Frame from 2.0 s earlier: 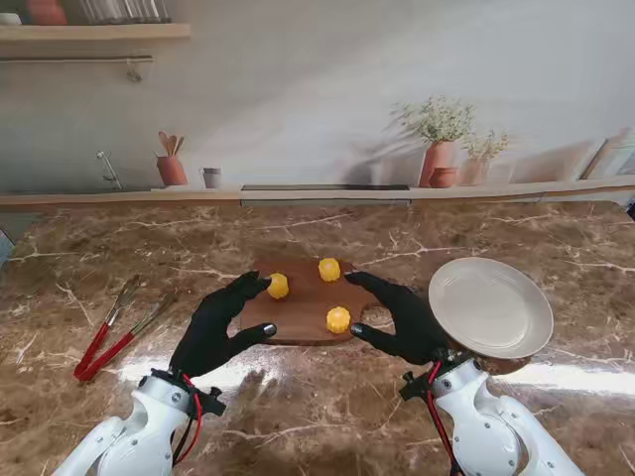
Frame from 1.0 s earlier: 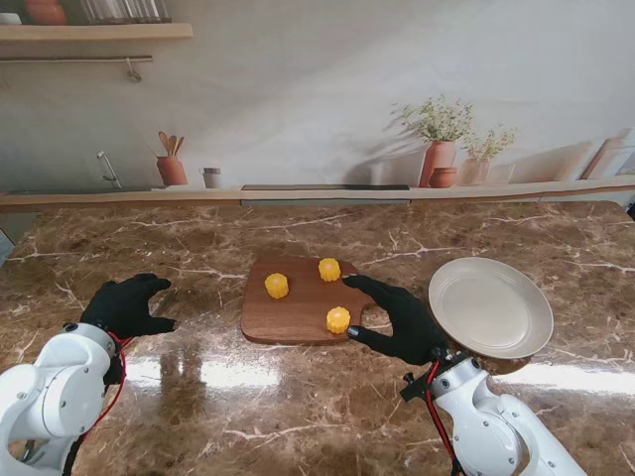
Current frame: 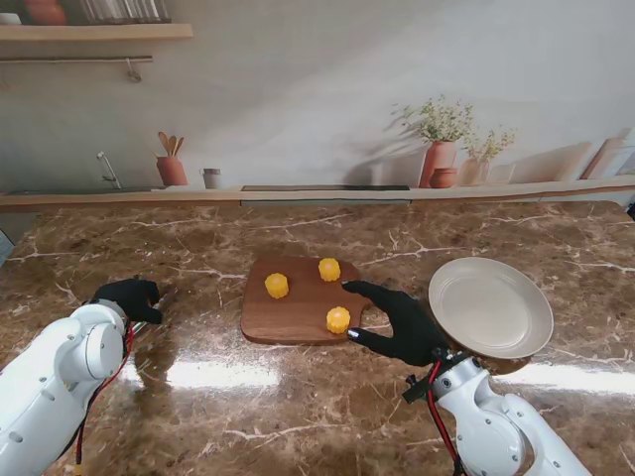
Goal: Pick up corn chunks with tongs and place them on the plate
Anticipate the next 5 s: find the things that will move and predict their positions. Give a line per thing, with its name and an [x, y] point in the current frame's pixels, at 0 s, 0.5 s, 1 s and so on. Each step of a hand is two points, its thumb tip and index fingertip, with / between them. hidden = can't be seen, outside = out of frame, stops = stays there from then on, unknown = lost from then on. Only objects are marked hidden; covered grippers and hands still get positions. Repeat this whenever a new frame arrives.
red-handled metal tongs: [119, 331] [127, 322] [170, 282] [253, 263] [312, 259] [327, 266] [338, 273] [334, 282] [337, 288] [346, 282] [349, 281]
left black-gloved robot hand: [161, 319]/[157, 299] [163, 310]/[160, 294] [176, 280]/[172, 261] [252, 256]/[246, 237] [308, 249]/[301, 233] [326, 255]/[319, 239] [340, 260]/[332, 244] [335, 261]/[328, 245] [335, 261]/[327, 246] [331, 264]/[326, 250] [328, 266]/[323, 252]
right black-gloved robot hand: [349, 333]/[342, 286] [349, 334]/[343, 288] [346, 327]/[345, 280] [335, 325]/[351, 273] [336, 316]/[362, 263] [333, 309]/[354, 261] [330, 302]/[347, 261] [326, 297]/[342, 266] [330, 297]/[343, 271] [340, 293]/[352, 268] [340, 294]/[356, 270]

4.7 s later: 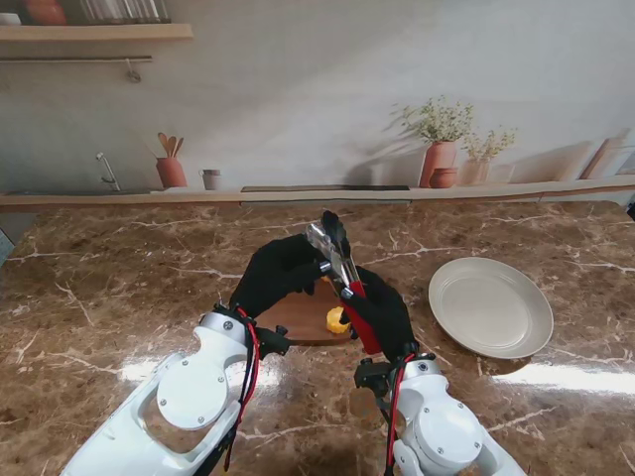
red-handled metal tongs: [348, 281] [350, 281] [353, 281] [357, 280] [372, 288] [397, 317] [404, 334] [398, 338] [393, 340] [379, 337] [378, 336]
left black-gloved robot hand: [328, 266]/[323, 252] [328, 266]/[323, 253] [324, 265]/[321, 251] [307, 263]/[309, 249] [282, 268]/[287, 258] [270, 277]/[278, 267] [266, 280]/[275, 271] [264, 281]/[273, 273] [262, 283]/[272, 274] stops
right black-gloved robot hand: [343, 293]/[355, 269] [338, 295]/[357, 271] [339, 294]/[361, 273] [345, 296]/[369, 277] [366, 311]/[390, 284] [396, 339]/[418, 308] [401, 354]/[422, 323] [395, 357]/[414, 326] [389, 359]/[410, 327] [374, 357]/[396, 323] [373, 354]/[393, 323]

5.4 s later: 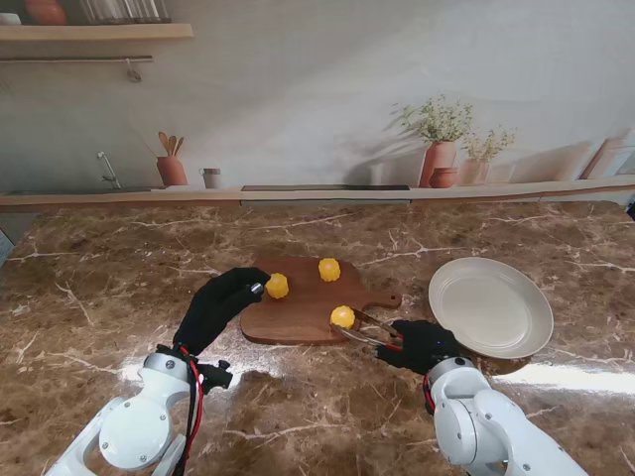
red-handled metal tongs: [380, 335] [457, 310] [490, 317] [459, 302] [402, 291] [379, 286] [369, 283] [365, 281] [387, 278] [445, 281] [495, 292]
yellow corn chunk: [342, 317] [427, 282] [457, 298] [457, 300] [456, 300] [456, 300] [456, 300] [456, 300] [456, 300] hidden [456, 300]
yellow corn chunk: [329, 269] [329, 269] [329, 269] [329, 269] [329, 269] [329, 269] [329, 269] [330, 268] [354, 262] [414, 263] [460, 277]
right black-gloved robot hand: [375, 351]/[393, 324] [446, 324]/[475, 304] [476, 334]/[509, 313] [446, 318]/[477, 293] [396, 310]/[419, 281] [375, 306]/[396, 277] [365, 304]/[387, 275] [360, 297]/[378, 272] [380, 292]/[399, 269] [438, 296]/[463, 273] [484, 308]/[517, 288]

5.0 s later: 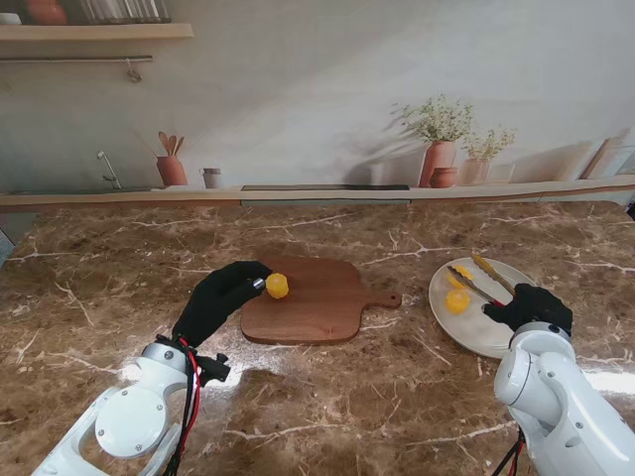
red-handled metal tongs: [495, 292] [422, 288] [365, 283] [341, 288] [327, 291] [317, 288] [329, 284] [382, 272] [476, 283] [516, 300] [518, 308]
yellow corn chunk: [277, 286] [277, 286] [277, 286] [277, 286] [277, 285] [278, 284] [289, 278] [344, 258] [443, 262] [485, 279] [487, 294]
left black-gloved robot hand: [262, 282]/[272, 272] [263, 281]/[273, 272] [261, 276]/[270, 269] [258, 270]/[265, 262] [256, 270]/[263, 262] [254, 274]/[261, 265] [253, 275]/[260, 266] [255, 275]/[262, 265] stops
right black-gloved robot hand: [484, 308]/[517, 288] [415, 306]/[440, 278] [360, 302]/[379, 270] [336, 306]/[354, 273] [321, 309]/[338, 276] [309, 304]/[325, 275] [322, 299]/[337, 272] [376, 287]/[395, 262] [465, 297]/[492, 276] [504, 314]/[534, 296] [505, 323]/[540, 305]

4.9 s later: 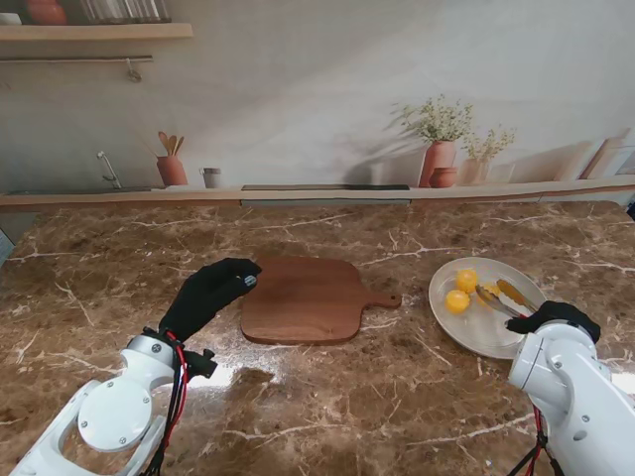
red-handled metal tongs: [520, 309] [507, 301] [456, 308] [390, 344] [359, 378] [349, 386] [349, 389] [348, 394] stops
left black-gloved robot hand: [254, 280]/[261, 270] [257, 280]/[264, 270] [263, 284]/[270, 273] [267, 287]/[273, 276] [266, 287]/[272, 276] [263, 287]/[269, 275] [261, 287]/[267, 275] [262, 287]/[269, 275] [270, 290]/[275, 273] [279, 308]/[279, 269] [276, 307]/[274, 264]
right black-gloved robot hand: [507, 324]/[542, 306] [494, 319]/[531, 299] [444, 327]/[474, 298] [385, 369]/[401, 329] [353, 400]/[361, 356] [344, 406]/[347, 359] [340, 407]/[343, 360] [339, 390]/[344, 338] [344, 345]/[349, 293] [359, 312]/[358, 267] [351, 301]/[349, 255]

